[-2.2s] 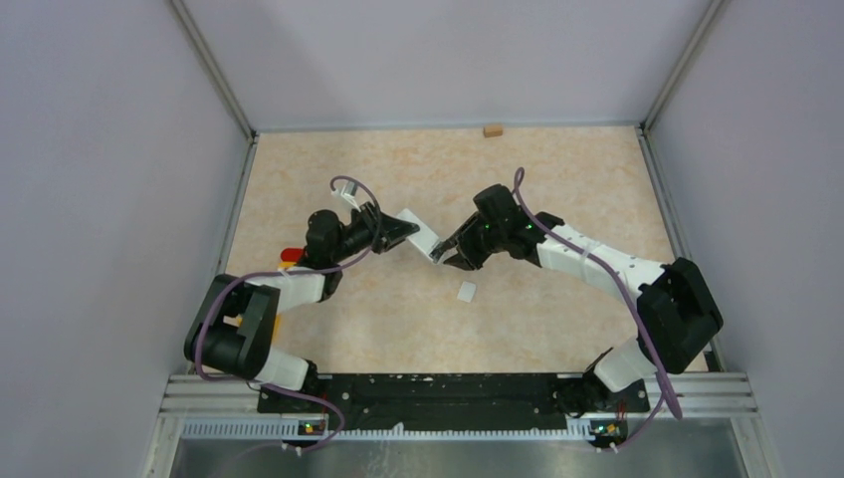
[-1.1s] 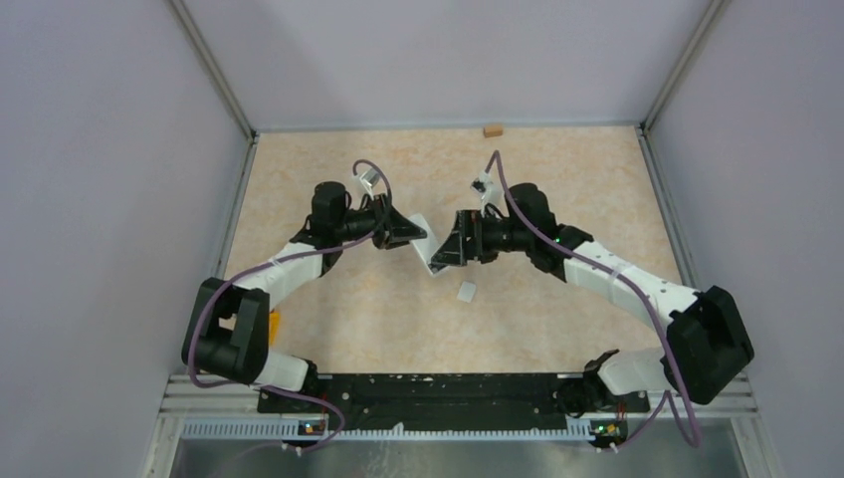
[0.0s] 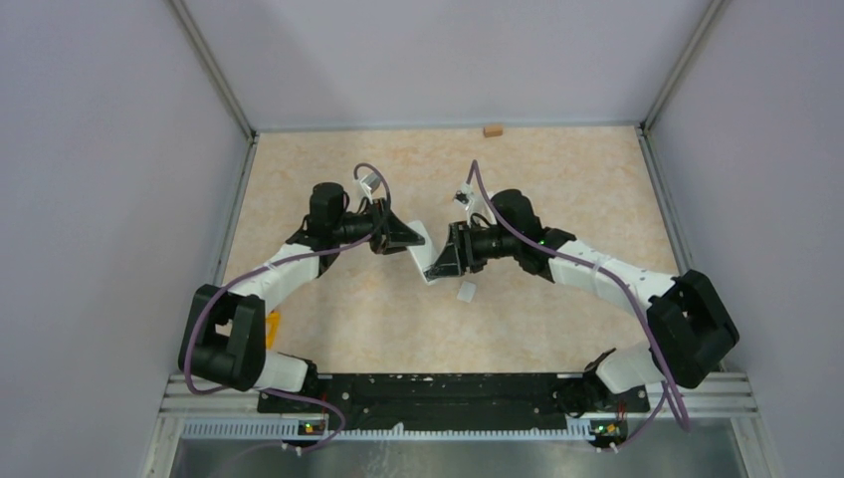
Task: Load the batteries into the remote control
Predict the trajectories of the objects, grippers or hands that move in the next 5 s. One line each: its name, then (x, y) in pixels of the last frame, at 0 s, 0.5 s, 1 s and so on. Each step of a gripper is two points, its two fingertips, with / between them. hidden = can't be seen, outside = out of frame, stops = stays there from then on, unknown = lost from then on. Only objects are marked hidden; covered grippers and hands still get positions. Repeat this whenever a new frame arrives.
white remote control: (423, 252) (423, 252) (423, 252) (423, 252) (423, 252) (423, 251) (421, 245) (419, 239) (418, 237) (404, 230) (372, 227)
robot's left gripper: (423, 242)/(425, 239) (422, 242)/(424, 240) (422, 242)/(424, 239) (422, 243)/(424, 240) (421, 243)/(424, 239) (421, 242)/(424, 239) (417, 228)/(419, 225) (418, 228)/(419, 226) (417, 228)/(418, 226) (400, 214)/(401, 212) (365, 219)/(368, 216)
robot's right gripper: (428, 274)/(437, 271) (428, 273)/(437, 270) (423, 273)/(437, 267) (423, 274)/(436, 268) (425, 273)/(436, 267) (428, 271)/(436, 267) (429, 265)/(437, 261) (429, 258)/(435, 257) (431, 256)/(434, 256) (456, 235)/(478, 239) (456, 298)/(479, 277)

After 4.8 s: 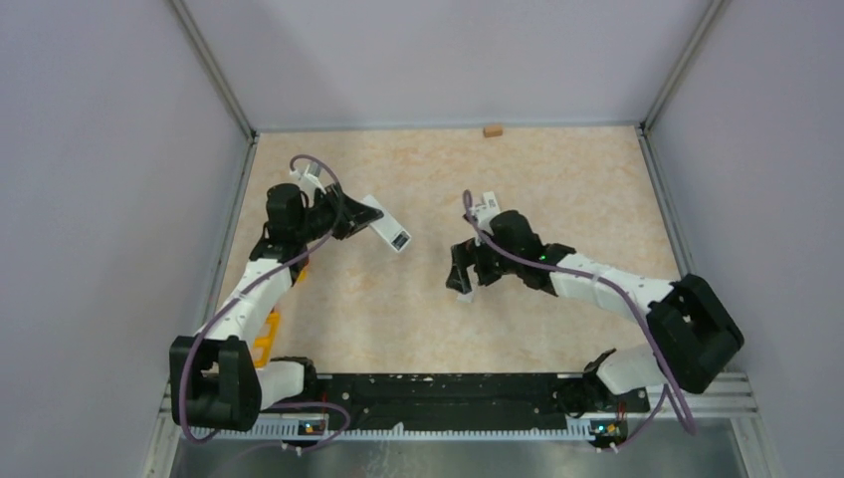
white remote control: (385, 223) (374, 231) (376, 238) (378, 240) (385, 242) (395, 242) (402, 241) (398, 243) stops
robot's left gripper: (378, 215)/(381, 212) (364, 227)/(367, 224) (369, 232)/(372, 228) (370, 232)/(373, 228) (371, 232)/(374, 228) (393, 240)/(396, 238) (397, 230)/(400, 229) stops
robot's right gripper: (448, 282)/(473, 269) (460, 301)/(477, 275) (462, 301)/(472, 283) (460, 303)/(472, 281) (463, 301)/(470, 286) (442, 284)/(451, 268) (419, 274)/(429, 258) (418, 270)/(429, 254) (415, 269)/(426, 253) stops

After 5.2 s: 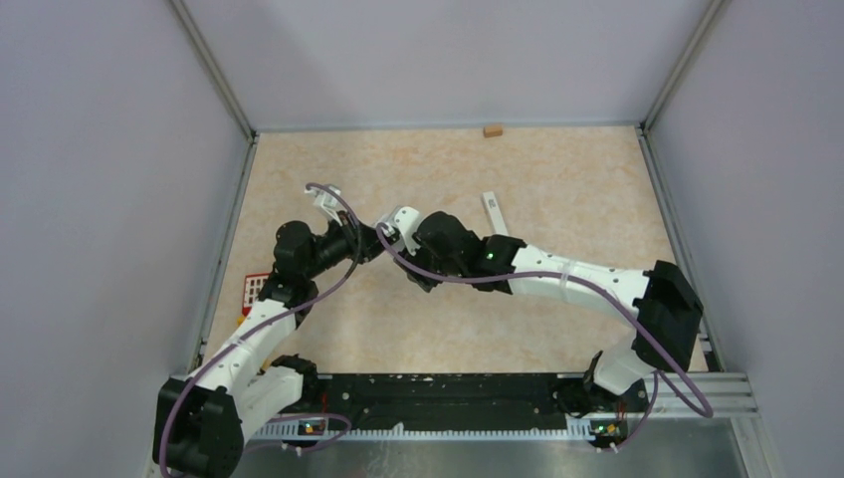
robot's left gripper: (395, 234)/(398, 235) (395, 235)/(398, 236) (384, 235)/(388, 235) (380, 233)/(384, 233) (382, 235)/(386, 235) (379, 233)/(383, 234) (378, 234)/(382, 234) (379, 234)/(383, 235) (378, 234)/(382, 235) (379, 235)/(383, 236) (388, 239)/(392, 239)

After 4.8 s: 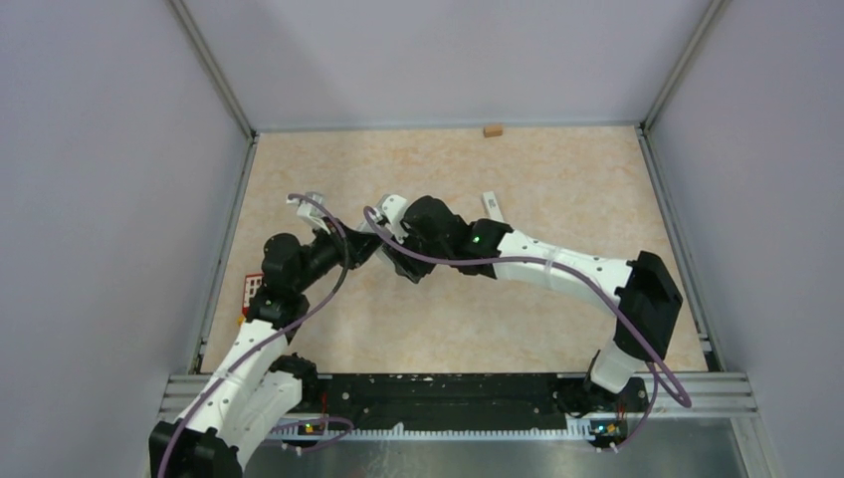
white remote control: (382, 246) (390, 247) (392, 246) (394, 246) (392, 231) (389, 225) (386, 218) (383, 211) (389, 216) (401, 232) (402, 236)
small white battery cover: hidden hidden hidden (407, 264) (407, 247) (406, 238) (404, 230) (402, 223) (405, 231) (413, 252) (411, 257)
robot's left gripper: (382, 235)/(386, 236) (391, 240)/(394, 240) (392, 242)/(394, 239) (389, 236)/(391, 233) (386, 224)/(387, 220) (384, 217)/(383, 213) (382, 213)/(381, 209) (379, 205)/(379, 202) (385, 198)/(386, 196) (399, 222)/(400, 220) (399, 231)/(399, 231)
robot's right gripper: (399, 267)/(409, 253) (405, 275)/(418, 259) (396, 273)/(419, 247) (400, 259)/(429, 239) (409, 239)/(435, 244) (409, 231)/(416, 235) (407, 228)/(411, 230) (401, 218)/(405, 220) (402, 217)/(409, 217) (411, 257)/(420, 240) (405, 258)/(406, 255)

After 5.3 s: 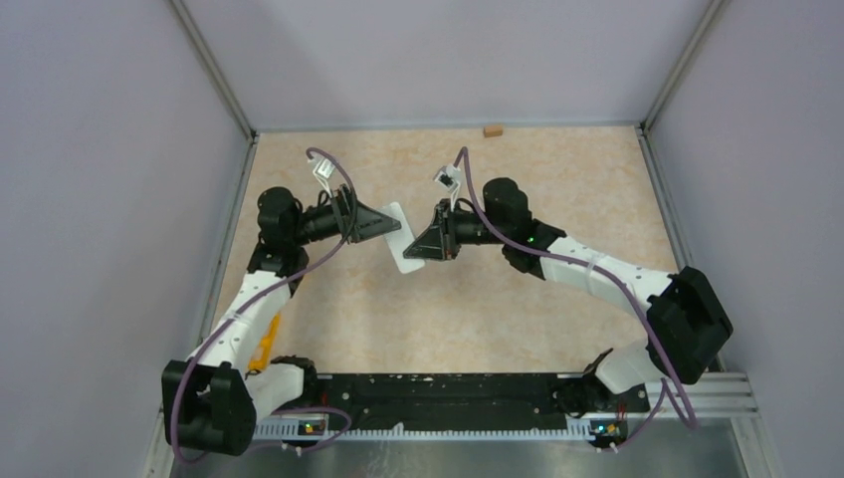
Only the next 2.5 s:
white remote control: (402, 238) hidden hidden hidden hidden (464, 235)
robot's left gripper: (394, 223)/(399, 222) (351, 234)/(377, 222) (337, 237)/(366, 225) (321, 245)/(353, 233) (294, 242)/(330, 234) (264, 244)/(303, 233)
robot's right gripper: (406, 251)/(407, 250) (451, 232)/(454, 231) (480, 235)/(484, 234) (450, 254)/(468, 244) (509, 213)/(554, 212) (624, 206)/(672, 223)

